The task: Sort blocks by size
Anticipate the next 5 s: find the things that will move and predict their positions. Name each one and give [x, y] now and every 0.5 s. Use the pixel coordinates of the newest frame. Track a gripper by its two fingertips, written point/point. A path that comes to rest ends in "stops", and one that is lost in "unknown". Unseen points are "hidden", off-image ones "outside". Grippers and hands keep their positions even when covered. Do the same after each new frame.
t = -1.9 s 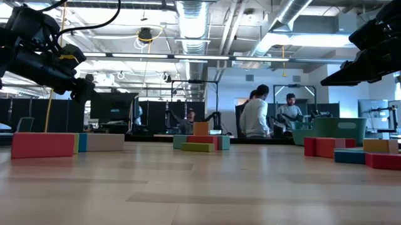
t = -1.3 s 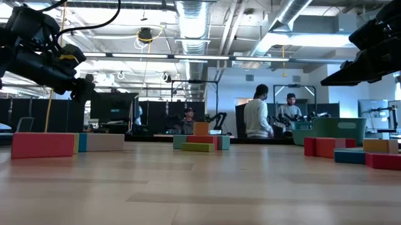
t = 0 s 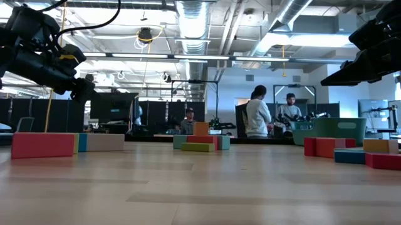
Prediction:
robot's right gripper: [327, 80]/[321, 83] [327, 80]/[321, 83] [327, 80]/[321, 83] [324, 81]/[319, 83] [321, 78]/[320, 85] [314, 57]/[315, 71] [312, 43]/[312, 57] [313, 40]/[312, 55] [317, 3]/[312, 19] outside/[284, 8] [251, 2]/[248, 19]

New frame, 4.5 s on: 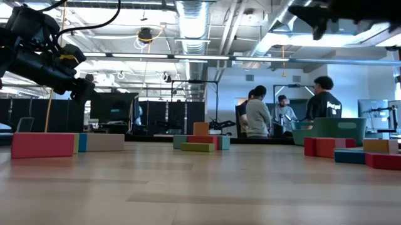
orange block: [200, 129] [200, 129] [200, 129] [200, 129] [200, 129] [200, 129] [198, 127] [195, 121] [210, 110] [245, 104] [275, 107]
robot's right gripper: outside/[284, 8] [251, 2]/[248, 19] [235, 51]/[235, 63] [200, 86]/[205, 89] [193, 114]/[199, 112] [196, 127]/[199, 124] [198, 135]/[200, 132] [192, 129]/[194, 127] [210, 124]/[212, 121] [249, 93]/[253, 92] [296, 94]/[303, 94]

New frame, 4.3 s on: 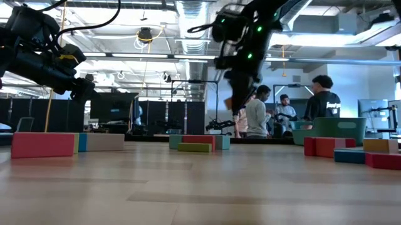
orange block: [233, 103] [263, 106] [294, 109] [324, 112] hidden hidden hidden hidden hidden hidden hidden
light teal block: [222, 142] [222, 142] [222, 142] [222, 142] [222, 142] [222, 142] [222, 142] [222, 142] [222, 142] [224, 142] [241, 119]
robot's right gripper: [234, 109]/[238, 108] [275, 85]/[281, 84] [318, 112]/[326, 110] [323, 119]/[332, 117] [322, 124]/[335, 121] [283, 102]/[292, 105] [237, 104]/[243, 111] [219, 132]/[228, 133] [217, 145]/[229, 145] [219, 144]/[226, 144] [228, 132]/[234, 133]

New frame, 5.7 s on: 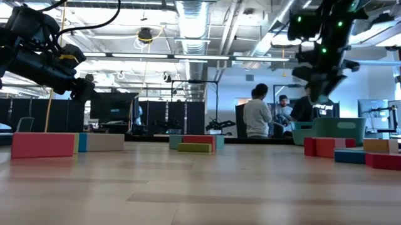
light teal block: [320, 97] [326, 117] hidden hidden hidden hidden hidden hidden hidden hidden hidden
light teal block: [218, 142] [218, 142] [218, 142] [218, 142] [218, 142] [218, 142] [218, 142] [220, 142] [241, 123] [268, 94] hidden
robot's right gripper: [313, 102]/[322, 100] [325, 123]/[334, 119] [319, 121]/[331, 117] [263, 101]/[270, 103] [224, 122]/[231, 124] [211, 134]/[222, 134] [211, 149]/[221, 147] [214, 148]/[222, 146] [228, 126]/[234, 125] [290, 93]/[297, 91] [322, 125]/[332, 122]

